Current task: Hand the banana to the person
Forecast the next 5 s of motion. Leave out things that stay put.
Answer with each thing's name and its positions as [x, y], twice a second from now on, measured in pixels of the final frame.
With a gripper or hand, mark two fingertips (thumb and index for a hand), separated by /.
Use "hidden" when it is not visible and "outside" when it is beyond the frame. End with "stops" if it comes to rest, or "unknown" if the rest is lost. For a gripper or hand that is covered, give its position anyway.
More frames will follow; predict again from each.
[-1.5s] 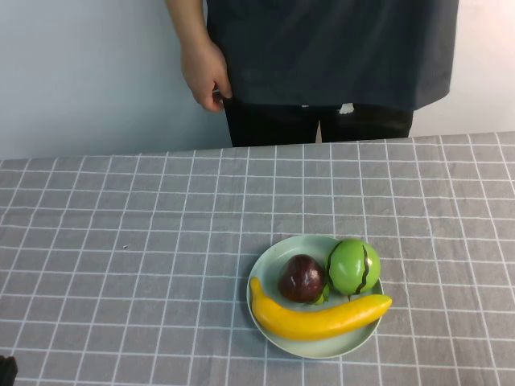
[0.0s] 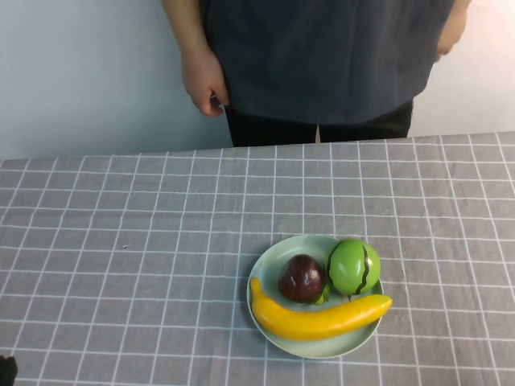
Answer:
yellow banana: [317, 321] [317, 321] [317, 321] [317, 321] [317, 321] [317, 321] [319, 321] [329, 319] [318, 207] [287, 136] [275, 124]
human hand on the left: [226, 103]/[219, 113] [231, 106]/[223, 118] [236, 106]/[228, 119] [238, 104]/[230, 117] [237, 104]/[229, 116] [237, 104]/[229, 116] [236, 104]/[228, 116] [235, 103]/[226, 115] [230, 132]/[236, 147] [253, 110]/[258, 153] [256, 102]/[264, 152]
human hand on the right: [437, 56]/[435, 62] [425, 70]/[421, 83] [424, 67]/[420, 81] [426, 66]/[420, 81] [426, 68]/[419, 82] stops
robot's right gripper: outside outside outside [505, 273]/[505, 272] [350, 308]/[350, 274] [320, 310]/[313, 269] [311, 316]/[305, 278] [329, 304]/[328, 301] [311, 170]/[311, 169] [264, 90]/[264, 90] [258, 108]/[300, 76]

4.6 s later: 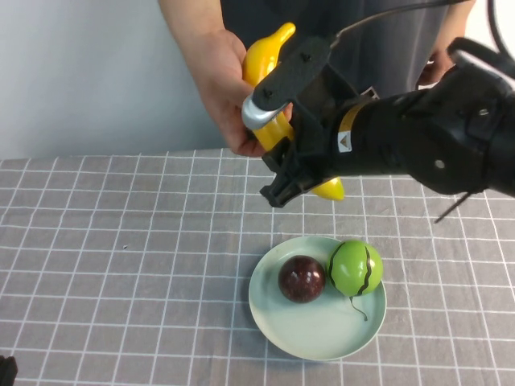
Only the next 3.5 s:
yellow banana: [280, 125] [274, 124] [257, 119] [237, 123] [243, 125] [249, 122] [259, 122] [259, 123]
human hand on the left: [259, 103]/[262, 153] [255, 101]/[264, 152] [238, 105]/[249, 143] [222, 113]/[228, 141] [227, 117]/[233, 142] [233, 115]/[239, 140] [243, 116]/[250, 142] [243, 117]/[250, 142]
robot's right gripper: [261, 95]/[262, 95] [282, 104]/[323, 74] [480, 140]/[481, 140] outside outside outside outside outside

